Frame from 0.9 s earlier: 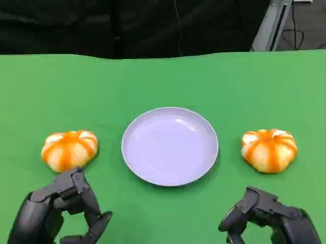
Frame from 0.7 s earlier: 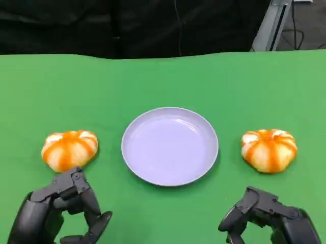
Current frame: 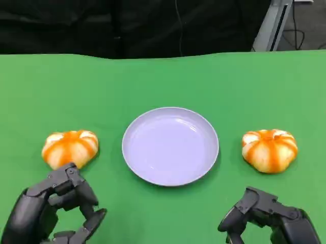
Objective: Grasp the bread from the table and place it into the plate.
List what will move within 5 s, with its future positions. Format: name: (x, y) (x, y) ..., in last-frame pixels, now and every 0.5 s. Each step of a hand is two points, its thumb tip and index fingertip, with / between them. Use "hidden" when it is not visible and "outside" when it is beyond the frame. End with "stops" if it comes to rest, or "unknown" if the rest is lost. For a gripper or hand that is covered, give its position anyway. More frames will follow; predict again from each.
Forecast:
orange striped bread roll: (69, 150) (69, 150) (69, 150) (69, 150) (81, 136) (112, 125) (150, 125) (172, 131) (180, 132) stops
left robot hand: (106, 210)/(92, 220) (98, 199)/(105, 147) (89, 172)/(90, 119) (77, 168)/(75, 135) (82, 154)/(86, 122) (108, 146)/(117, 112) (143, 145)/(156, 111) (159, 151)/(174, 115) (154, 156)/(169, 109) (148, 156)/(160, 102) (116, 168)/(127, 154)

